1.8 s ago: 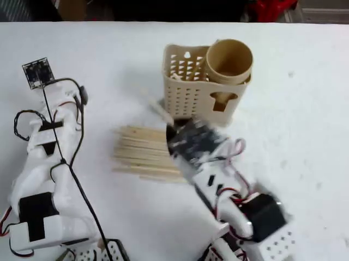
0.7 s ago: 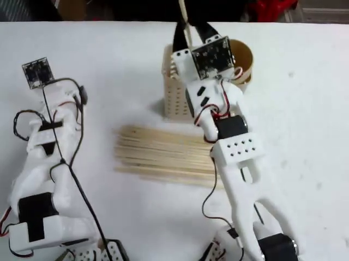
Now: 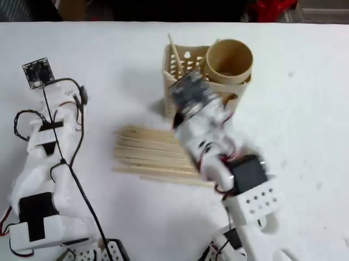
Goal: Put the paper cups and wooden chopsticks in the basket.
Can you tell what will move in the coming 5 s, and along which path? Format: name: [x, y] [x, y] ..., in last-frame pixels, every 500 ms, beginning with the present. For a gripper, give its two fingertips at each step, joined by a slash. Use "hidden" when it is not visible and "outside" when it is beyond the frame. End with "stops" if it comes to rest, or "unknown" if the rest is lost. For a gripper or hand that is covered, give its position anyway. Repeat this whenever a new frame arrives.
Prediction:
wooden chopstick: [165, 175] [165, 175] hidden hidden hidden [166, 186] [166, 187] [166, 187] [166, 187] [170, 187] [177, 187]
wooden chopstick: [190, 183] [190, 183] [190, 183] [190, 183] [190, 186] [190, 191] stops
right gripper: [178, 113]/[197, 104] [160, 179]/[165, 165] [159, 184]/[162, 171] [159, 184]/[161, 173] [157, 183]/[159, 173] [160, 180]/[162, 171] [165, 178]/[169, 168] [166, 178]/[170, 169] [164, 180]/[167, 173] [163, 182]/[165, 176] [167, 170]/[170, 166]

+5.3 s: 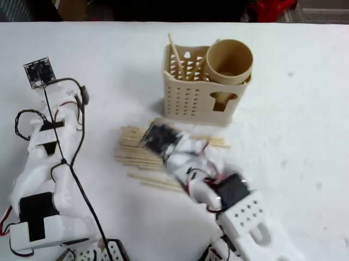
wooden chopstick: [180, 153] [174, 43] [176, 26] hidden hidden [195, 63] [195, 63] [195, 63] [195, 63] hidden hidden
wooden chopstick: [177, 187] [177, 187] [177, 187] [177, 187] [177, 187] [177, 187] [176, 186] [175, 185] [177, 160] [180, 77] [180, 22]
right gripper: [173, 152]/[178, 148] [169, 41]/[176, 39] [173, 28]/[183, 24] [178, 57]/[197, 47] [171, 112]/[184, 101] [165, 166]/[171, 154] [163, 187]/[166, 177] [164, 185]/[166, 180] [169, 158]/[173, 154] [173, 70]/[179, 67] [175, 14]/[182, 13]

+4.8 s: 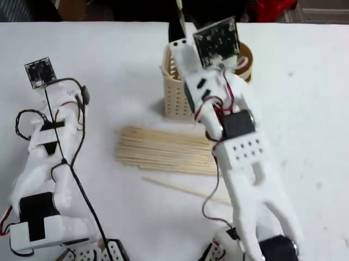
wooden chopstick: [182, 19] [178, 26] [173, 67] [175, 69] [175, 69] [175, 69] [175, 69] [175, 69] [175, 69] [175, 69] hidden
wooden chopstick: [191, 192] [191, 192] [191, 192] [191, 192] [191, 192] [191, 192] [191, 192] [190, 195] [186, 164] [181, 89] [168, 19]
right gripper: [176, 9]/[183, 7] [175, 23]/[182, 21] [182, 55]/[204, 47] [176, 126]/[193, 118] [161, 181]/[166, 167] [162, 188]/[166, 175] [165, 189]/[168, 180] [164, 191]/[166, 185] [169, 157]/[172, 152] [171, 79]/[178, 75] [158, 2]/[166, 0]

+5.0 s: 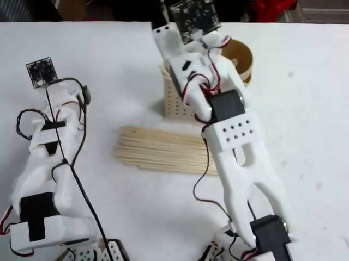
wooden chopstick: [168, 19] hidden [177, 67] stops
wooden chopstick: [188, 171] [188, 171] [188, 171] [188, 171] [188, 171] [184, 169] [177, 164] [171, 161] stops
left gripper: [69, 101]/[61, 102] [69, 101]/[61, 102] [68, 97]/[60, 98] [112, 128]/[107, 121] [156, 159]/[155, 143] [173, 169]/[173, 150] [173, 164]/[173, 147] [172, 161]/[172, 146] [170, 161]/[170, 151] [170, 160]/[170, 152] [169, 156]/[167, 145]
right gripper: [158, 2]/[166, 0] [177, 21]/[196, 15] [209, 128]/[226, 123] [229, 151]/[242, 147] [248, 173]/[259, 171] [258, 182]/[266, 181] [261, 182]/[269, 181] [264, 182]/[271, 182] [264, 183]/[271, 182] stops

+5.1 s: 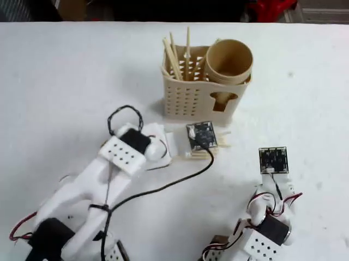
wooden chopstick: [180, 137] [178, 139] [177, 139] [177, 139] [177, 139] [177, 139] [177, 139] [178, 140] [181, 129] [189, 99] [193, 40]
wooden chopstick: [170, 160] [170, 160] [173, 162] [175, 165] [178, 167] [181, 168] stops
left gripper: [168, 156]/[166, 144] [167, 155]/[166, 145] [168, 150]/[166, 142] [169, 143]/[167, 137] [172, 130]/[168, 122] [175, 118]/[169, 108] [165, 153]/[162, 140] [165, 149]/[163, 141] [168, 136]/[167, 131] [176, 109]/[173, 104] [193, 42]/[188, 40]

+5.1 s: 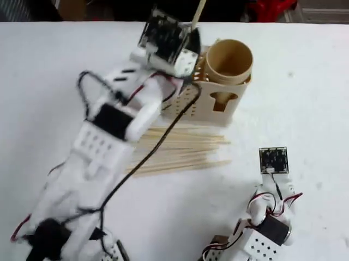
wooden chopstick: [194, 27] [187, 26] hidden [177, 65] stops
left gripper: [197, 27]/[191, 25] [190, 25]/[182, 24] [185, 37]/[170, 33] [173, 89]/[161, 82] [170, 139]/[165, 127] [169, 147]/[166, 138] [168, 146]/[166, 139] [167, 146]/[166, 138] [167, 146]/[165, 137] [168, 149]/[166, 139] [169, 155]/[168, 143]

